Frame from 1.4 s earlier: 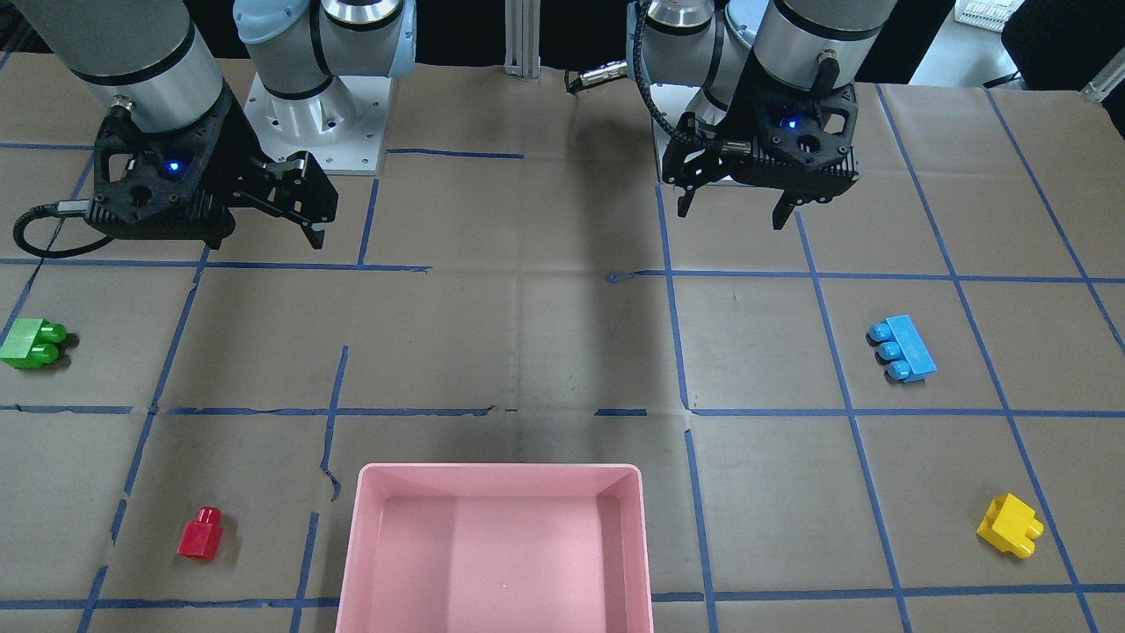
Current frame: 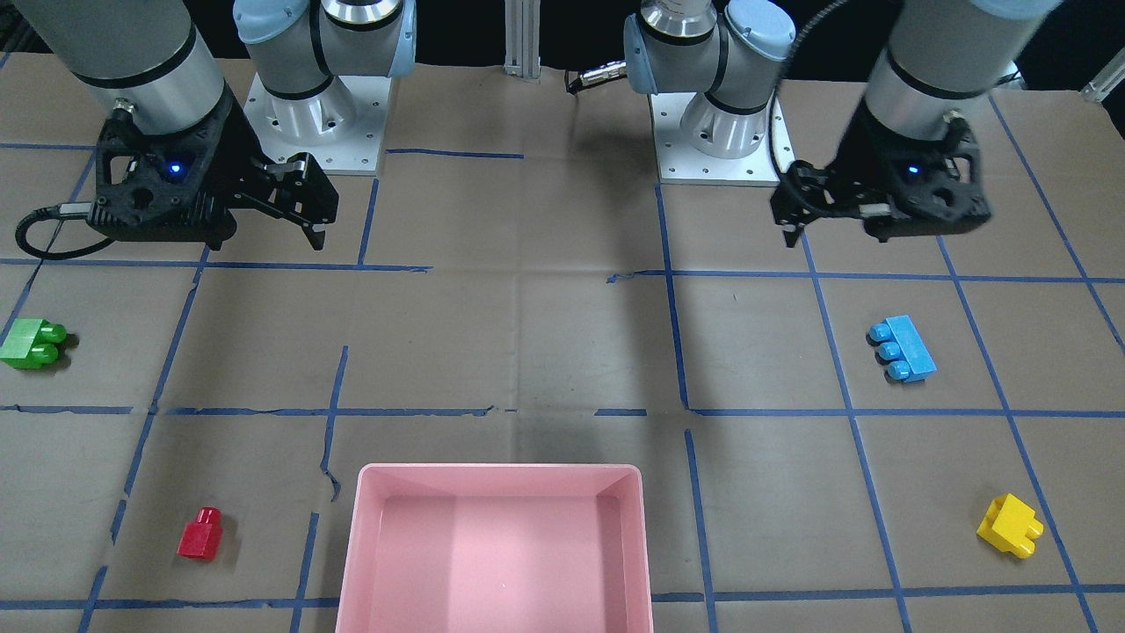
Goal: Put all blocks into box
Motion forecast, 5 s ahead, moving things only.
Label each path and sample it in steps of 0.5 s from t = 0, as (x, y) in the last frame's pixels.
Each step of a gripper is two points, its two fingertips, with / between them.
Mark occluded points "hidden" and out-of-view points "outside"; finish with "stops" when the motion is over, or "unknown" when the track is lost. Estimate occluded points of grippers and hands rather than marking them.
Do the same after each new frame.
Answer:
blue block: (902, 348) (902, 348) (902, 348) (902, 348) (902, 348) (902, 348) (903, 355) (905, 362) (888, 405) (838, 472) (699, 516)
green block: (33, 343) (33, 343) (33, 343) (33, 343) (33, 343) (33, 343) (32, 344) (30, 346) (24, 347) (12, 351) (11, 377)
robot's left gripper: (870, 238)/(787, 243) (962, 293)/(892, 306) (967, 322)/(906, 330) (936, 338)/(882, 345) (929, 337)/(873, 342) (925, 338)/(871, 343) (916, 336)/(873, 340) (909, 344)/(873, 347) (900, 384)/(861, 383) (850, 450)/(802, 441) (708, 527)/(658, 505)
robot's right gripper: (320, 245)/(228, 244) (311, 252)/(219, 252) (157, 268)/(62, 266) outside outside (18, 317)/outside (48, 341)/outside (64, 345)/(3, 346) (64, 348)/(13, 348) (44, 352)/(1, 352) (5, 367)/outside

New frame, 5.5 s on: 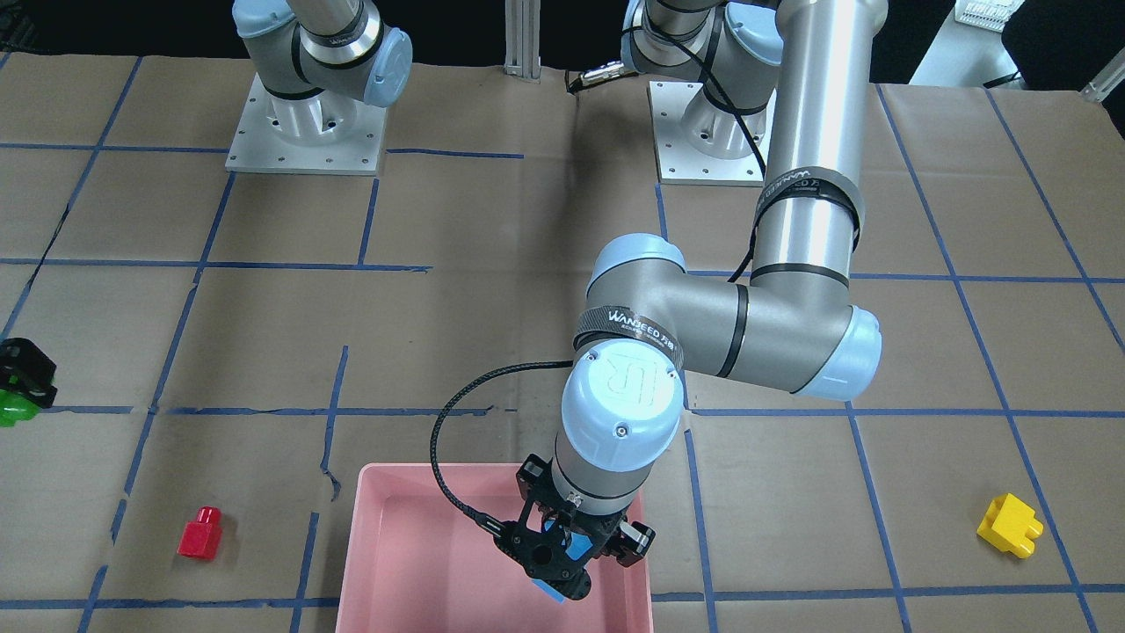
green block: (11, 403) (99, 454) (235, 506) (399, 559) (448, 578) (466, 586) stops
yellow block: (1009, 524) (1009, 524) (1009, 524) (1009, 524) (1009, 524) (1009, 524) (1009, 525) (1006, 530) (984, 533) (910, 538) (760, 548)
red block: (200, 533) (200, 533) (200, 533) (200, 533) (200, 533) (200, 533) (200, 533) (200, 533) (200, 533) (193, 537) (174, 548)
robot's left gripper: (600, 548)/(555, 519) (669, 556)/(597, 514) (886, 530)/(802, 504) (1019, 510)/(938, 475) (1037, 504)/(967, 463) (1050, 531)/(981, 492) (1055, 543)/(986, 505) (1041, 539)/(985, 508) (1029, 532)/(983, 507) (959, 545)/(907, 519) (771, 556)/(716, 539)
robot's right gripper: (50, 401)/outside (147, 453)/(87, 450) (301, 507)/(242, 500) (443, 551)/(388, 545) (470, 554)/(391, 547) (422, 507)/(336, 499) (276, 477)/(192, 469) (216, 503)/(140, 498) (231, 523)/(162, 519) (229, 524)/(175, 520) (215, 528)/(189, 526)

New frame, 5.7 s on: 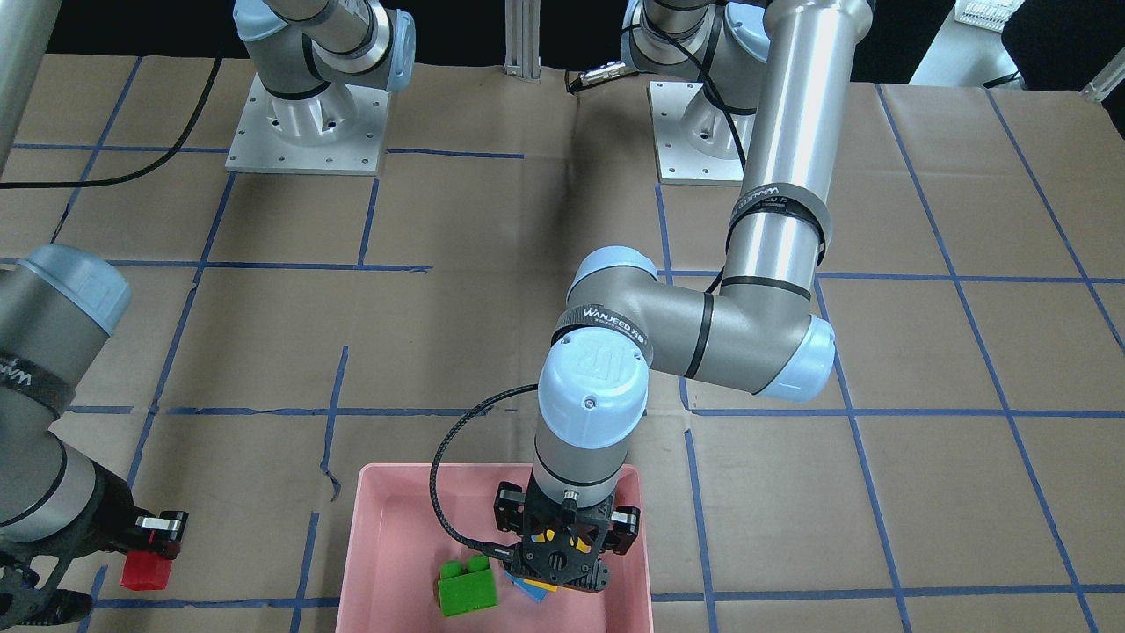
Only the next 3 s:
yellow block: (556, 561) (580, 584) (598, 601) stops
red block: (148, 563) (222, 555) (301, 554) (388, 566) (422, 560) (412, 541) (403, 521)
robot's left gripper: (589, 552)/(533, 541) (635, 487)/(557, 474) (733, 365)/(646, 359) (787, 280)/(695, 280) (803, 202)/(714, 204) (797, 173)/(711, 175) (796, 166)/(712, 169)
robot's right gripper: (177, 549)/(146, 547) (194, 541)/(159, 540) (360, 539)/(328, 534) (463, 548)/(434, 543) (491, 538)/(415, 525) (445, 473)/(359, 468) (353, 331)/(265, 331)

